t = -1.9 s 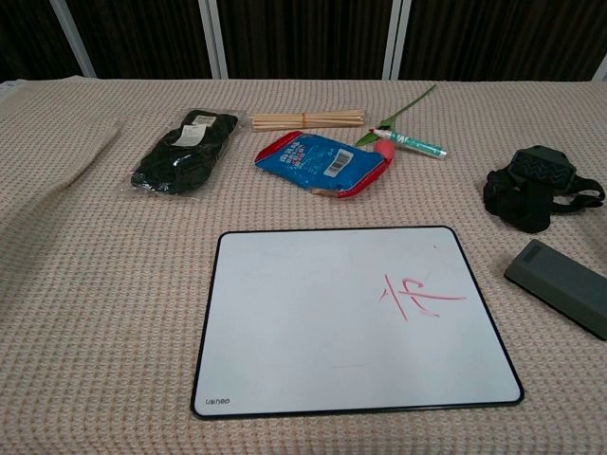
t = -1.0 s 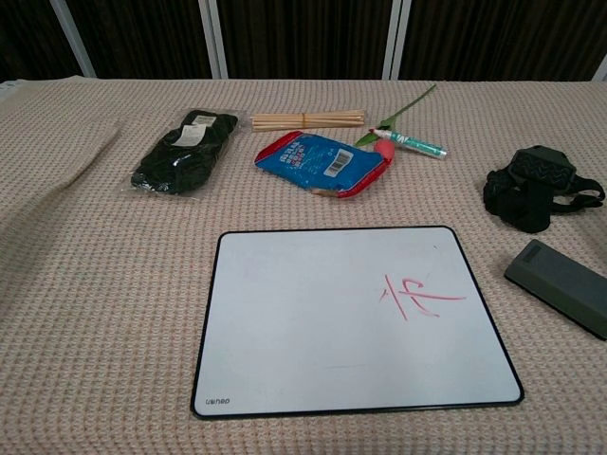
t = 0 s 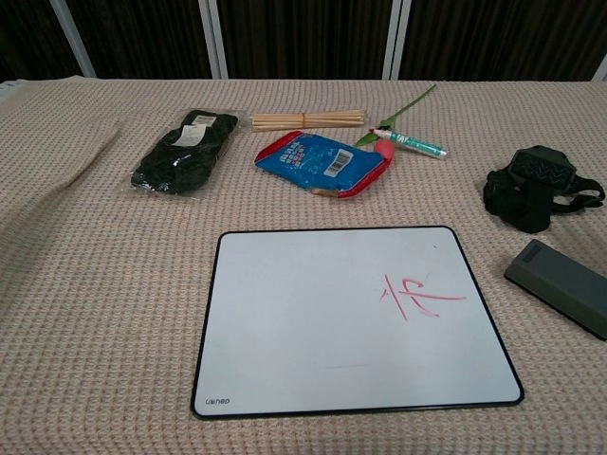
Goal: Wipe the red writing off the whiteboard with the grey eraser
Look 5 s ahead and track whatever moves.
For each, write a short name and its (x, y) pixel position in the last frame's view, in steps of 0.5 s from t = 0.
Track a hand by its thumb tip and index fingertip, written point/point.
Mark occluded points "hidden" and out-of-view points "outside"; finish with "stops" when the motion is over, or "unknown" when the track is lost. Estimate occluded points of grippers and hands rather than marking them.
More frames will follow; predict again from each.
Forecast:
grey eraser: (565, 288) (565, 288) (565, 288) (565, 288) (564, 290) (562, 289) (545, 253) (483, 222) (402, 237) (391, 275) (415, 278)
five-fingered robot hand: outside outside (575, 302)/(563, 216) (562, 313)/(549, 227) (557, 306)/(546, 246) (553, 302)/(542, 250) (535, 266)/(525, 213) (474, 235)/(463, 187) (396, 247)/(383, 201) (385, 289)/(368, 242) (410, 297)/(391, 247)

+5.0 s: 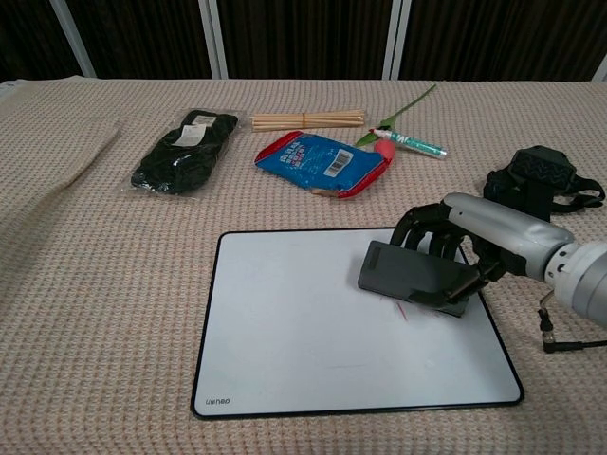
grey eraser: (415, 278) (441, 253) (441, 275) (436, 310) (430, 278) (437, 273) (423, 323) (404, 310) (433, 272) (484, 245) (528, 254)
black-framed whiteboard: (347, 319) (347, 319) (342, 321) (326, 330) stops
five-fingered robot hand: (410, 297)/(391, 247) (434, 273)/(421, 226) (433, 296)/(419, 245) (428, 337)/(411, 278) (421, 300)/(407, 248) (429, 295)/(414, 244) (417, 355)/(395, 294) (398, 339)/(378, 280) (423, 295)/(410, 243) (473, 266)/(460, 215) (522, 274)/(499, 224)

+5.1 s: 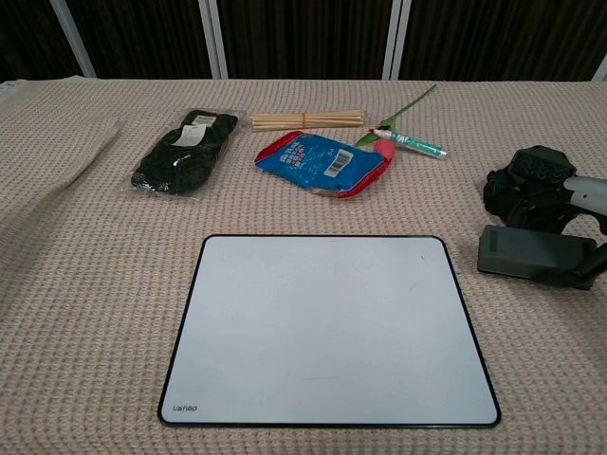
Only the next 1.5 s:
grey eraser: (537, 257) (551, 266) stops
five-fingered robot hand: (531, 278)/(506, 227) (578, 288)/(520, 196) (605, 175)/(591, 101) outside

